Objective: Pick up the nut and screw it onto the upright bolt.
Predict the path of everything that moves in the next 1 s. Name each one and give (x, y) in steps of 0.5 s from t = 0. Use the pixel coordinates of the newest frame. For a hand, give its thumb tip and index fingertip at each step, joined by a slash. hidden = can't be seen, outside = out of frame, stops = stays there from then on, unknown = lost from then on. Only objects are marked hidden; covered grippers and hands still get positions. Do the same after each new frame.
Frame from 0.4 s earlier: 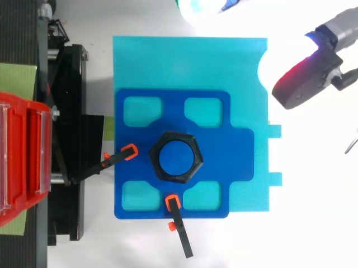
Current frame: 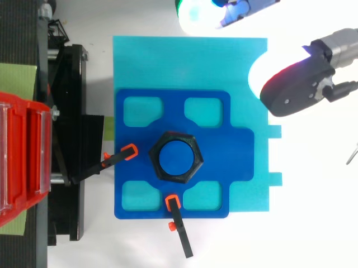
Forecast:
robot hand with glowing fingertips: (263, 85)/(196, 22) (262, 65)/(198, 25) (262, 67)/(201, 28)

